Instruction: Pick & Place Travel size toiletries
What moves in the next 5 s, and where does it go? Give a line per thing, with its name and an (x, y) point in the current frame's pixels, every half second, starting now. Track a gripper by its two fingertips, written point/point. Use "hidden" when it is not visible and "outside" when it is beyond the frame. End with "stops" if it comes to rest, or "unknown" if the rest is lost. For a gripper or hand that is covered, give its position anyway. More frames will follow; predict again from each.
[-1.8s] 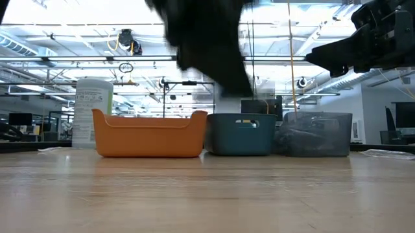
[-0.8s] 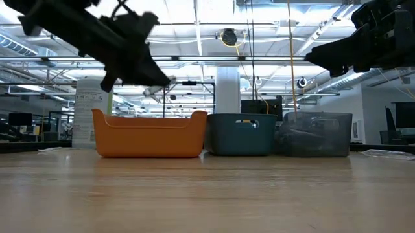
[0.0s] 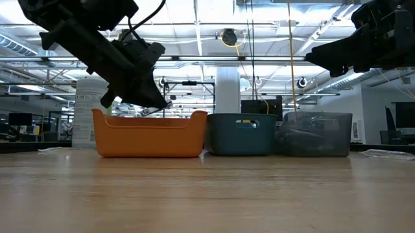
orange plastic bin: (150, 134) (150, 134) (150, 134) (143, 134) (136, 134) stops
robot's left gripper: (168, 106)/(170, 105) (164, 109)/(174, 102) (163, 110)/(177, 98) (159, 123)/(174, 108) (182, 81)/(187, 62) outside (114, 22)/outside (116, 56)/(102, 38) (113, 78)/(104, 64) (113, 80)/(104, 69) (113, 80)/(104, 69)

